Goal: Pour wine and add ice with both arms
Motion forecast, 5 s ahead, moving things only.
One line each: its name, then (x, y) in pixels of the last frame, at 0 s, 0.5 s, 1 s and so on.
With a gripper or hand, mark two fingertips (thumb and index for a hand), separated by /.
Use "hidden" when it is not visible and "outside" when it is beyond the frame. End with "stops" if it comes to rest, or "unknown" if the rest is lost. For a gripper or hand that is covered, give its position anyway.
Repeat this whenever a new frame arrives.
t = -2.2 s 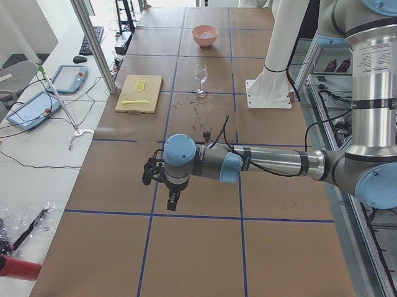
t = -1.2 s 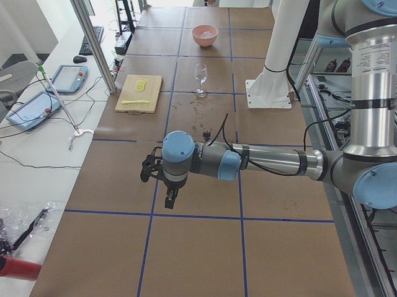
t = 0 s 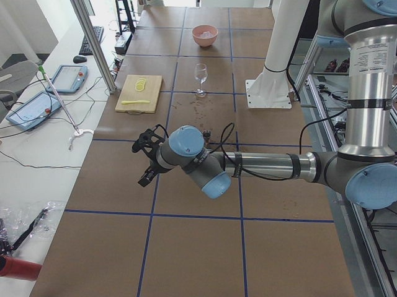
bystander's hand: outside outside outside outside outside (43, 37)/(42, 41) (43, 27)/(42, 31) (44, 18)/(42, 22) (51, 20)/(50, 24) (40, 28)/(38, 32) (34, 33)/(31, 36)
robot's left gripper: (142, 180)/(157, 162) (144, 150)/(160, 136) (151, 128)/(163, 115) (170, 127)/(179, 114) (188, 131)/(194, 118) (199, 138)/(204, 125) (203, 144)/(208, 131) (204, 145)/(208, 134) (203, 145)/(206, 137) stops

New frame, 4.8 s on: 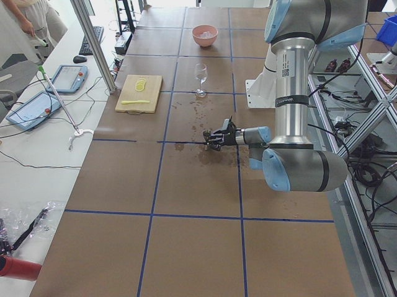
steel jigger: (207, 139) (206, 137) (206, 129) (206, 120) (205, 110) (204, 98) (203, 85) (202, 80) (201, 77) (198, 73) (195, 71)
robot's left gripper: (203, 144)/(205, 138) (203, 142)/(204, 139) (203, 138)/(204, 135) (202, 127)/(204, 125) (201, 113)/(203, 111) (199, 99)/(200, 97) (198, 85)/(200, 84) (200, 80)/(202, 79) (198, 79)/(200, 78) (195, 76)/(197, 76) (193, 72)/(195, 73)

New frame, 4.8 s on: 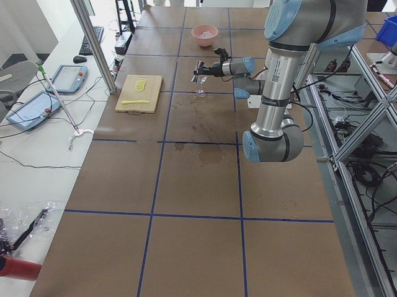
steel jigger: (197, 71) (194, 70) (192, 69) (191, 68) (190, 68) (191, 68) (193, 66) (194, 63) (194, 61) (194, 61) (193, 66)
robot's left gripper: (194, 73)/(196, 74) (191, 72)/(193, 73) (188, 70)/(190, 71) (187, 69)/(188, 71) (186, 70)/(188, 72) (188, 69)/(189, 72) (190, 66)/(191, 69) (190, 65)/(191, 68) (190, 65)/(191, 68) (191, 58)/(192, 61) (190, 57)/(192, 60)

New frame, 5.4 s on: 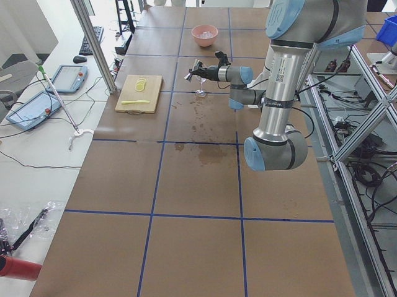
steel jigger: (193, 71) (194, 88) (196, 106) (197, 121) (198, 129) (200, 136) (201, 139) stops
robot's left gripper: (189, 71)/(191, 73) (191, 96)/(194, 97) (193, 114)/(196, 113) (193, 128)/(195, 125) (190, 141)/(192, 138) (195, 144)/(197, 141) (200, 143)/(201, 140) stops

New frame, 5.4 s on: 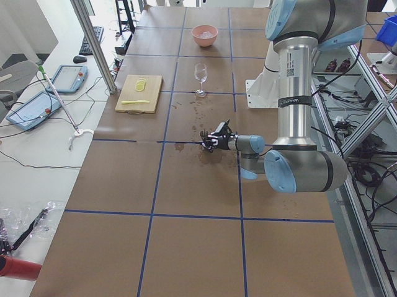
robot's left gripper: (200, 143)/(203, 139) (198, 144)/(203, 136) (195, 143)/(202, 130) (194, 131)/(201, 119) (185, 125)/(195, 115) (160, 134)/(172, 126) (128, 151)/(144, 143) (131, 183)/(146, 169) (147, 206)/(156, 186) (168, 203)/(173, 181) (167, 200)/(173, 179)
robot's right gripper: (204, 5)/(202, 0) (204, 5)/(202, 0) (204, 5)/outside (204, 5)/(202, 0) (204, 5)/(202, 0) (204, 5)/(202, 0) (204, 5)/(202, 0) (204, 5)/(202, 0) (203, 4)/outside (202, 14)/(201, 10) (203, 31)/(203, 26)

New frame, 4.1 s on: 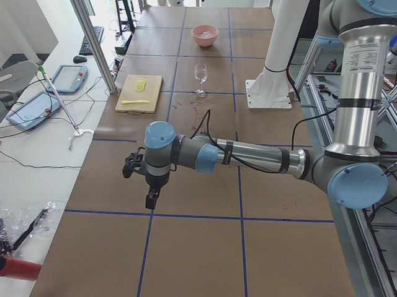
clear ice cube: (206, 35) (206, 35) (206, 35) (206, 35) (206, 35) (206, 35) (203, 34) (199, 33) (199, 40) (200, 48) (201, 55)
robot's left gripper: (152, 207)/(160, 187) (168, 202)/(173, 181) (167, 200)/(173, 179) (167, 200)/(172, 178) (167, 199)/(172, 178) (167, 199)/(172, 178) (167, 200)/(172, 179) (167, 203)/(173, 181) (167, 201)/(173, 180) (166, 197)/(172, 176) (165, 195)/(172, 174)
robot's right gripper: (203, 5)/(201, 0) (202, 17)/(201, 13) (204, 33)/(203, 28) (205, 38)/(204, 34) (206, 38)/(205, 35) (206, 38)/(206, 36) (206, 37)/(205, 36) (200, 36)/(199, 35) (194, 35)/(194, 34) (199, 45)/(199, 44) (201, 57)/(201, 55)

